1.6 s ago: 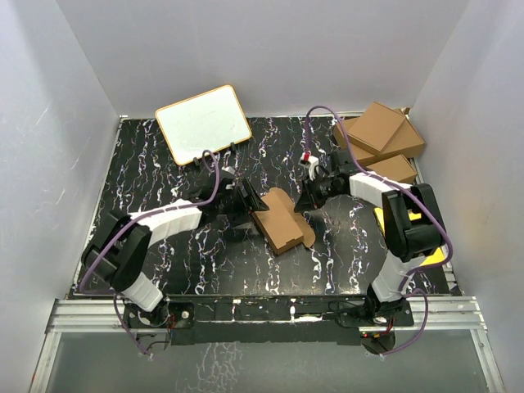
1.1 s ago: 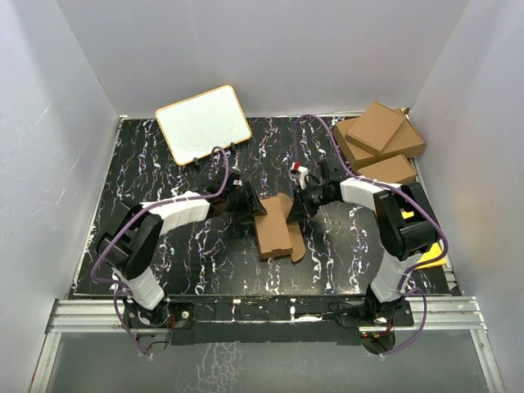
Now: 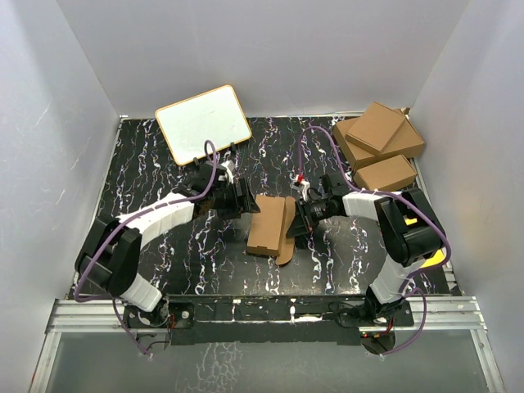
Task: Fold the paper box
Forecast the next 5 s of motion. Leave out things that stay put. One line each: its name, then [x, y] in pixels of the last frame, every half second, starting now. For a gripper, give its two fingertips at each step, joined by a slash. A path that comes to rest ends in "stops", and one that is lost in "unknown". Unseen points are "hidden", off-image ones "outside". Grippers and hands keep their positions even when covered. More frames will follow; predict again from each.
robot's left gripper: [241, 216]/[259, 210] [250, 230]/[263, 225] [250, 230]/[265, 224] [242, 214]/[260, 208] [249, 212]/[265, 207] [246, 208]/[263, 203] [225, 197]/[246, 193] [223, 219]/[240, 212] [234, 232]/[252, 224] [237, 232]/[255, 224] [239, 234]/[257, 226]
robot's right gripper: [286, 236]/[286, 235] [281, 239]/[282, 239] [280, 238]/[281, 238] [292, 219]/[293, 219] [286, 214]/[287, 214] [284, 214]/[286, 214] [291, 218]/[292, 213] [300, 266]/[292, 242] [289, 267]/[281, 249] [285, 268]/[279, 257] [283, 264]/[280, 258]

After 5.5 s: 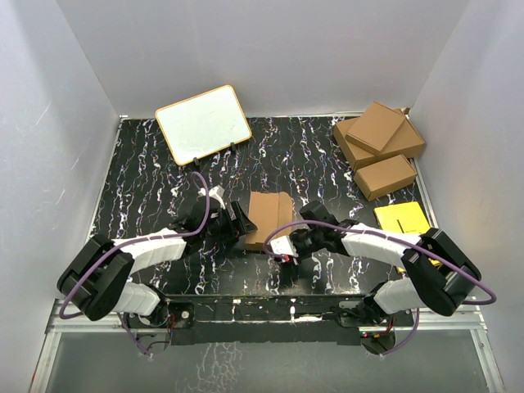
robot's left gripper: [239, 234]/[256, 227] [239, 234]/[255, 228] [239, 233]/[255, 227] [239, 232]/[254, 226] [238, 232]/[253, 225] [240, 232]/[255, 226] [241, 231]/[255, 225] [242, 230]/[256, 224] [240, 229]/[256, 223] [236, 219]/[254, 214] [233, 226]/[241, 223]
robot's right gripper: [282, 257]/[280, 255] [282, 250]/[282, 249] [283, 248]/[283, 246] [283, 246]/[283, 245] [283, 245]/[283, 243] [282, 247]/[282, 246] [279, 247]/[279, 245] [276, 247]/[277, 246] [275, 248]/[275, 244] [291, 229]/[291, 220] [295, 195]/[297, 187]

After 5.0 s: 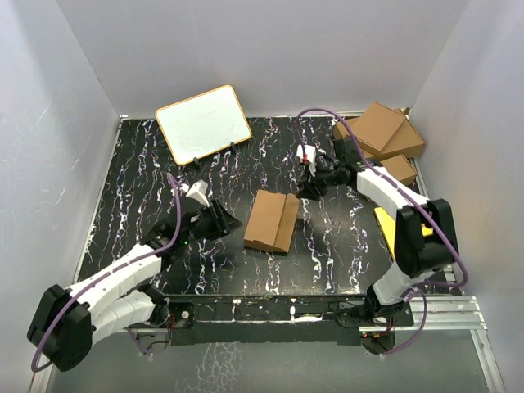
robot's left gripper: [233, 226]/[241, 223] [238, 246]/[242, 243] [241, 241]/[247, 239] [235, 225]/[241, 222] [243, 205]/[250, 203] [244, 191]/[252, 190] [231, 188]/[240, 187] [244, 221]/[253, 216] [234, 235]/[250, 222] [235, 232]/[250, 217] [236, 228]/[250, 212]
robot's right gripper: [295, 196]/[297, 188] [286, 186]/[287, 184] [287, 199]/[287, 197] [299, 216]/[299, 214] [300, 237]/[300, 235] [301, 242]/[300, 237] [298, 224]/[298, 217] [294, 212]/[297, 205] [291, 211]/[295, 206] stops

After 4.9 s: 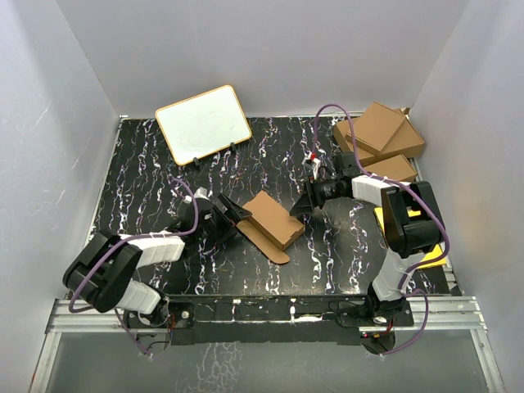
robot's left gripper: [235, 229]/[250, 212] [237, 226]/[250, 210] [239, 223]/[249, 212] [243, 220]/[249, 212] [235, 224]/[248, 212] [236, 226]/[247, 222] [268, 234]/[277, 248] [264, 228]/[275, 238] [247, 228]/[254, 227] [249, 239]/[257, 237] [248, 242]/[258, 239]
robot's right gripper: [289, 213]/[293, 209] [287, 217]/[290, 214] [285, 219]/[289, 217] [285, 220]/[288, 217] [286, 220]/[291, 217] [294, 217]/[297, 210] [303, 234]/[298, 216] [308, 244]/[298, 221] [306, 239]/[299, 219] [300, 236]/[296, 221] [300, 237]/[295, 223]

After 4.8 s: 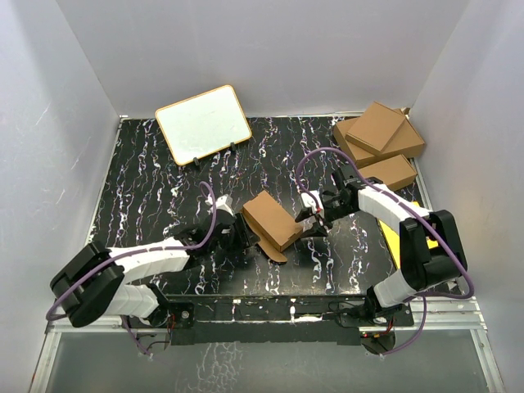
robot's left gripper: [248, 240]/[258, 237] [247, 242]/[257, 239] [246, 243]/[256, 240] [246, 243]/[255, 239] [246, 243]/[255, 240] [243, 240]/[253, 237] [249, 227]/[258, 228] [280, 249]/[285, 267] [281, 249]/[286, 269] [275, 247]/[283, 270] [274, 255]/[279, 271]
robot's right gripper: [299, 236]/[295, 222] [300, 237]/[295, 223] [299, 238]/[295, 224] [299, 238]/[295, 224] [299, 238]/[295, 224] [299, 239]/[295, 225] [300, 239]/[296, 225] [302, 225]/[300, 214] [297, 215]/[299, 208] stops

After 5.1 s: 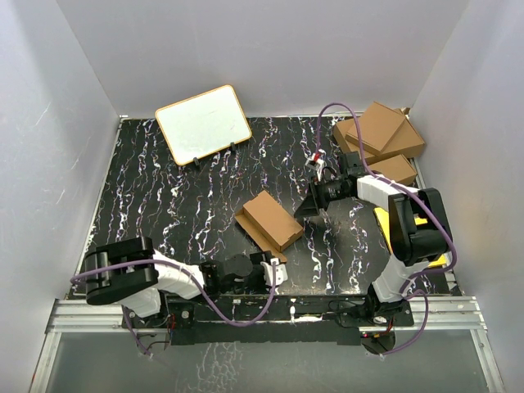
robot's left gripper: [275, 258]/[278, 272] [280, 256]/[284, 268] [280, 253]/[283, 263] [280, 255]/[282, 261] [280, 255]/[281, 258] [278, 252]/[279, 254] [276, 249]/[278, 251] [276, 248]/[277, 250] [275, 248]/[276, 250] [276, 246]/[278, 248] [276, 244]/[279, 247]
robot's right gripper: [293, 215]/[297, 211] [292, 218]/[296, 216] [291, 219]/[295, 217] [291, 219]/[294, 218] stops

